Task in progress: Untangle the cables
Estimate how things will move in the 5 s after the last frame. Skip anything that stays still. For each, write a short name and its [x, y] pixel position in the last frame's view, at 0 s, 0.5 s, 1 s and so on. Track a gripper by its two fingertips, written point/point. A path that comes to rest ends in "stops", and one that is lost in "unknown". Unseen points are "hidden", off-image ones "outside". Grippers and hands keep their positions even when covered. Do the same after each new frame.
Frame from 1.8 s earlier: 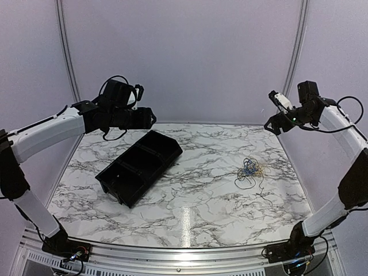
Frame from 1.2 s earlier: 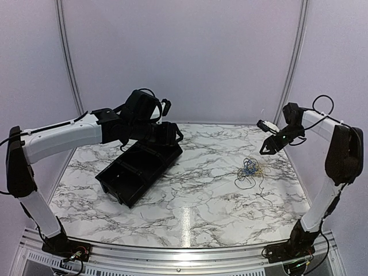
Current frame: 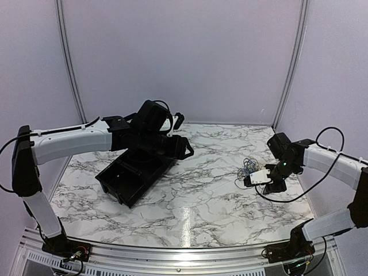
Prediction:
black cable: [252, 183] [252, 183] [248, 179] [240, 176] [233, 174] [222, 176] [210, 177] [197, 157] [148, 135] [122, 135] [118, 140]
robot's left gripper: [180, 153]/[193, 154] [176, 154]/[190, 154] [174, 151]/[189, 152] [192, 152]/[204, 154] [214, 165]/[221, 166] [213, 164]/[213, 164] [190, 172]/[191, 172] [163, 154]/[163, 154] [117, 111]/[117, 111] [105, 88]/[105, 88] [95, 97]/[96, 97]
robot's right gripper: [264, 193]/[262, 184] [263, 193]/[262, 190] [233, 166]/[233, 166] [228, 163]/[228, 163] [224, 162]/[224, 162] [225, 162]/[226, 156] [225, 182]/[227, 173] [235, 178]/[236, 176] [235, 178]/[236, 175] [237, 179]/[240, 171] [237, 168]/[240, 160]

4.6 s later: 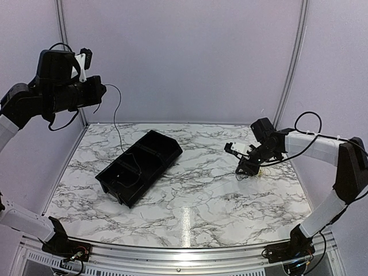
black cable: [120, 138] [117, 143] [114, 158] [120, 176] [120, 183] [121, 185] stops
robot's left gripper: [104, 89]/[105, 89] [94, 104]/[94, 104] [96, 133]/[96, 133] [104, 156]/[104, 156] [107, 169]/[107, 169] [119, 175]/[119, 175] [113, 173]/[121, 173] [113, 144]/[124, 144] [149, 120]/[161, 121] [160, 135]/[176, 135] [166, 134]/[181, 134]
robot's right gripper: [237, 173]/[240, 165] [237, 168]/[240, 160] [237, 171]/[241, 163] [239, 178]/[242, 170] [239, 179]/[243, 171] [240, 180]/[244, 172] [241, 181]/[244, 172] [252, 155]/[257, 148] [262, 154]/[264, 152] [253, 158]/[257, 155] [251, 159]/[253, 158]

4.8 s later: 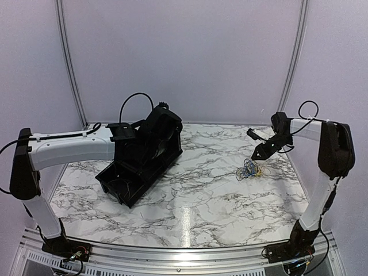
yellow cable: [256, 171] [256, 171] [257, 168] [258, 162] [262, 148] [274, 121] [294, 95] [295, 88] [274, 93] [264, 102] [229, 112]
blue cable: [248, 168] [248, 168] [248, 170] [250, 173] [253, 177] [254, 184] [250, 189] [246, 189] stops
tangled bundle of cables: [251, 170] [251, 170] [249, 173] [248, 178] [249, 186] [250, 191] [251, 196] stops
robot's left gripper: [163, 137]/[178, 136] [167, 132]/[184, 131] [191, 138]/[206, 140] [240, 148]/[252, 150] [255, 166]/[258, 166] [261, 170]/[261, 171] [249, 186]/[252, 186] [240, 181]/[247, 182] [240, 146]/[252, 148] [204, 150]/[218, 154] [196, 132]/[210, 139]
robot's right gripper: [252, 159]/[255, 157] [251, 160]/[251, 160] [260, 143]/[260, 143] [262, 135]/[262, 135] [268, 107]/[268, 107] [286, 51]/[286, 51] outside outside [305, 13]/[305, 13] [279, 37]/[279, 37] [234, 63]/[234, 63]

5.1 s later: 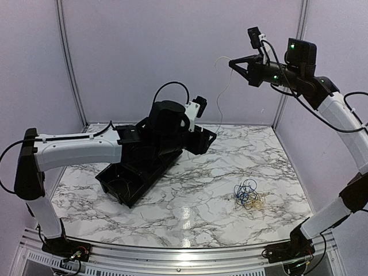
yellow cable: [216, 115] [216, 122] [216, 124] [214, 123] [213, 123] [212, 122] [205, 120] [172, 120] [145, 143] [136, 149] [141, 152]
robot's left gripper: [200, 130]/[215, 136] [200, 133]/[212, 137] [209, 136]/[214, 138] [189, 141]/[200, 144] [198, 135]/[210, 139] [211, 139]/[217, 141] [198, 130]/[198, 130] [153, 100]/[154, 100] [142, 115]/[142, 115] [137, 127]/[138, 127] [150, 127]/[150, 127]
robot's right gripper: [229, 64]/[229, 64] [222, 64]/[222, 64] [222, 63]/[223, 63] [224, 61]/[224, 60] [224, 60]/[224, 60] [224, 61]/[224, 61] [243, 81]/[243, 81] [224, 133]/[224, 132] [215, 137]/[220, 132] [218, 137]/[223, 131] [223, 144]/[228, 137]

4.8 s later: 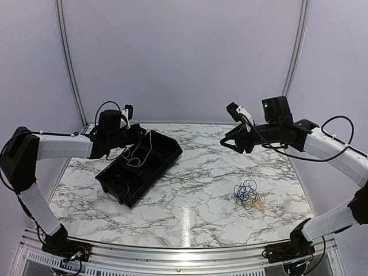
yellow cable: [139, 151] [146, 153] [148, 155] [144, 158] [141, 160] stops
robot's left gripper: [145, 131]/[146, 131] [151, 122]/[151, 122] [155, 133]/[155, 133] [145, 141]/[146, 141] [143, 152]/[143, 152] [142, 155]/[142, 155] [133, 158]/[141, 160] [114, 141]/[128, 146] [121, 104]/[145, 108] [137, 134]/[160, 129] [155, 121]/[176, 120]
robot's right gripper: [221, 143]/[226, 137] [228, 145]/[233, 139] [229, 147]/[234, 140] [236, 148]/[241, 141] [238, 146]/[244, 140] [238, 148]/[243, 141] [238, 148]/[244, 141] [239, 150]/[245, 142] [242, 164]/[247, 156] [247, 181]/[250, 174] [252, 181]/[252, 181]

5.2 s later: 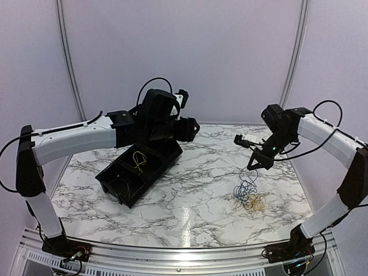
blue cable: [247, 184] [242, 174] [242, 144] [258, 83] [245, 87] [220, 99] [183, 113] [168, 126] [158, 145] [157, 149] [155, 147]
tangled bundle of cables: [249, 198] [248, 198] [233, 195] stops
robot's left gripper: [183, 126]/[199, 129] [229, 157]/[242, 164] [239, 164]/[244, 165] [235, 185]/[238, 185] [232, 165]/[240, 167] [179, 154]/[189, 157] [125, 146]/[135, 146] [100, 144]/[110, 143] [96, 148]/[107, 146] [101, 153]/[111, 151] [108, 157]/[123, 156]
robot's right gripper: [249, 168]/[249, 168] [243, 152]/[243, 152] [247, 110]/[247, 110] [274, 33]/[274, 33] [256, 56]/[256, 56] [227, 72]/[227, 72] [188, 87]/[188, 87] [164, 108]/[165, 108] [157, 130]/[157, 130] [161, 147]/[161, 147] [159, 137]/[164, 129]

